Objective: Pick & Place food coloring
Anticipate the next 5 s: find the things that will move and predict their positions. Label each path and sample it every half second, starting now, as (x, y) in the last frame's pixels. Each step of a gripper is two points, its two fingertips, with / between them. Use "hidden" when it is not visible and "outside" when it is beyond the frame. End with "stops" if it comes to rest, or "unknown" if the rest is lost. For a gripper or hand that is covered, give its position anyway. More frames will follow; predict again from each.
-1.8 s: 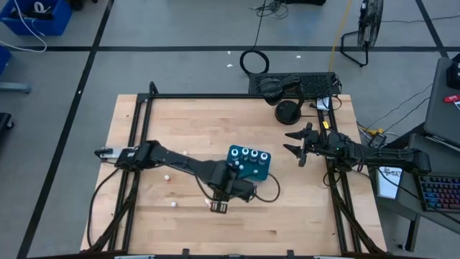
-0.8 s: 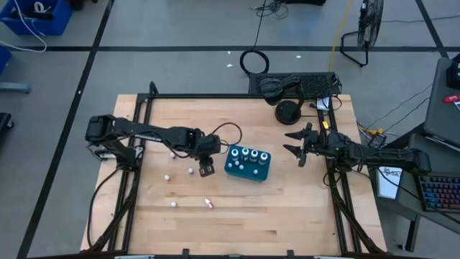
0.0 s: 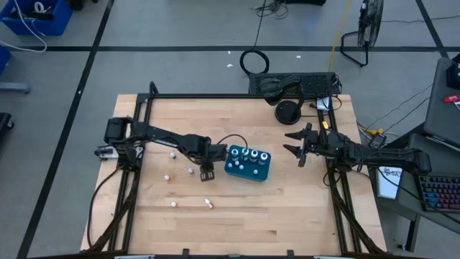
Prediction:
large dark bottle: (235, 154) (235, 154) (235, 154) hidden hidden hidden hidden hidden hidden hidden (244, 170)
robot's left gripper: (209, 160)/(210, 166) (209, 161)/(210, 167) (208, 164)/(209, 166) (217, 157)/(218, 160) (239, 155)/(238, 158) (239, 168)/(239, 171) (238, 170)/(237, 173) (235, 172)/(235, 175) (236, 171)/(235, 177) (237, 171)/(237, 176) (237, 166)/(236, 172)

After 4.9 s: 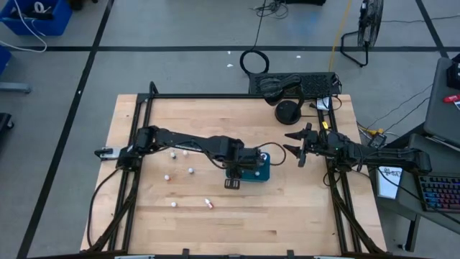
robot's left gripper: (240, 167)/(239, 173) (226, 167)/(226, 173) (201, 166)/(202, 172) (189, 167)/(192, 172) (190, 168)/(193, 172) (189, 169)/(192, 173) (193, 170)/(194, 172) (222, 156)/(222, 159) (229, 153)/(230, 156) (231, 158)/(231, 161) (234, 162)/(234, 165)

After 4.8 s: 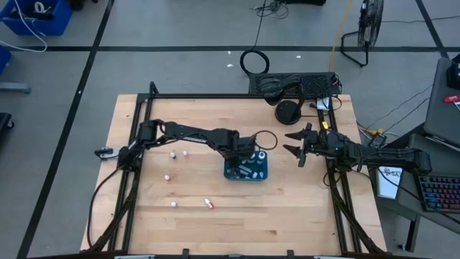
robot's left gripper: (234, 162)/(234, 164) (233, 159)/(234, 167) (225, 147)/(227, 158) (195, 149)/(200, 160) (181, 147)/(187, 155) (182, 150)/(188, 158) (184, 150)/(190, 158) (190, 157)/(191, 159) (224, 149)/(225, 152) (229, 154)/(230, 156) (232, 157)/(232, 159)

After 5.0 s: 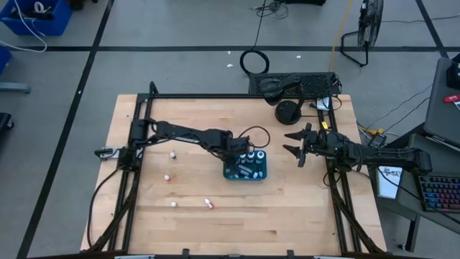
robot's left gripper: (232, 157)/(232, 159) (232, 158)/(232, 161) (232, 152)/(236, 163) (219, 154)/(221, 165) (179, 151)/(187, 159) (170, 150)/(179, 157) (169, 154)/(178, 160) (170, 154)/(178, 160) (174, 157)/(176, 158) (212, 146)/(213, 148) (225, 154)/(226, 157)

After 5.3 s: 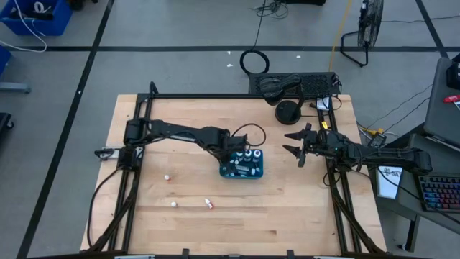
robot's left gripper: (225, 155)/(226, 158) (226, 157)/(227, 160) (226, 159)/(228, 162) (224, 154)/(228, 164) (217, 163)/(219, 174) (213, 191)/(210, 203) (205, 197)/(202, 205) (211, 198)/(208, 205) (211, 201)/(210, 204) (224, 178)/(224, 181) (240, 177)/(240, 180)

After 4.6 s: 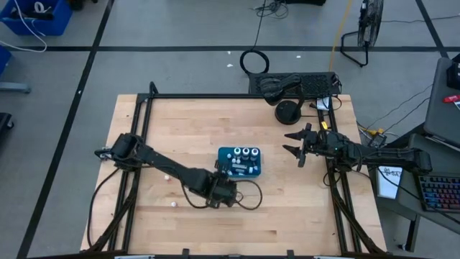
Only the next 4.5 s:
robot's left gripper: (227, 179)/(226, 182) (241, 173)/(241, 176) (242, 156)/(242, 159) (240, 157)/(240, 160) (238, 157)/(238, 160) (238, 158)/(239, 161) (241, 154)/(242, 162) (247, 153)/(247, 165) (254, 146)/(254, 157) (251, 143)/(252, 155)
robot's right gripper: (282, 145)/(284, 136) (284, 140)/(285, 132) (276, 149)/(276, 141) (249, 160)/(249, 150) (239, 168)/(239, 157) (239, 165)/(239, 159) (241, 156)/(241, 154) (262, 147)/(263, 145) (259, 153)/(259, 151) (259, 153)/(259, 151)

